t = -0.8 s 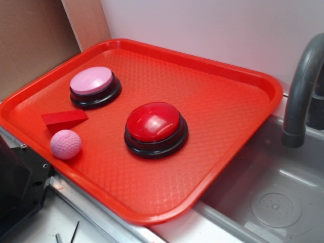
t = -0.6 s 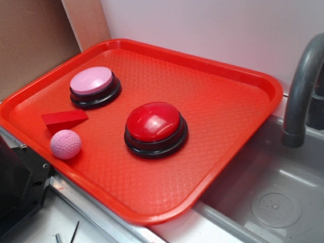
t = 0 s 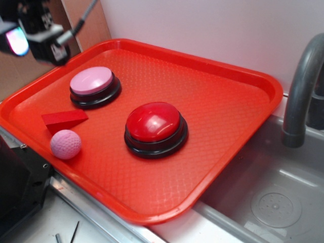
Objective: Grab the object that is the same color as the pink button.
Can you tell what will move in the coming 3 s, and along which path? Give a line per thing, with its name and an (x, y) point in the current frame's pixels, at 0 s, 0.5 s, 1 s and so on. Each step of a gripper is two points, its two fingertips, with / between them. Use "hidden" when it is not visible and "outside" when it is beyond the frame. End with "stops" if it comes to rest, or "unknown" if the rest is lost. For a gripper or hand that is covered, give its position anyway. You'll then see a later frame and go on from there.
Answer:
pink golf ball: (66, 144) (66, 144) (66, 144) (74, 145) (70, 133) (53, 91) (52, 36)
robot's right gripper: (30, 58)/(61, 66) (42, 110)/(73, 123) (37, 125)/(65, 139) (74, 147)/(98, 161) (81, 147)/(101, 160) (60, 90)/(73, 98) (96, 26)/(111, 32)

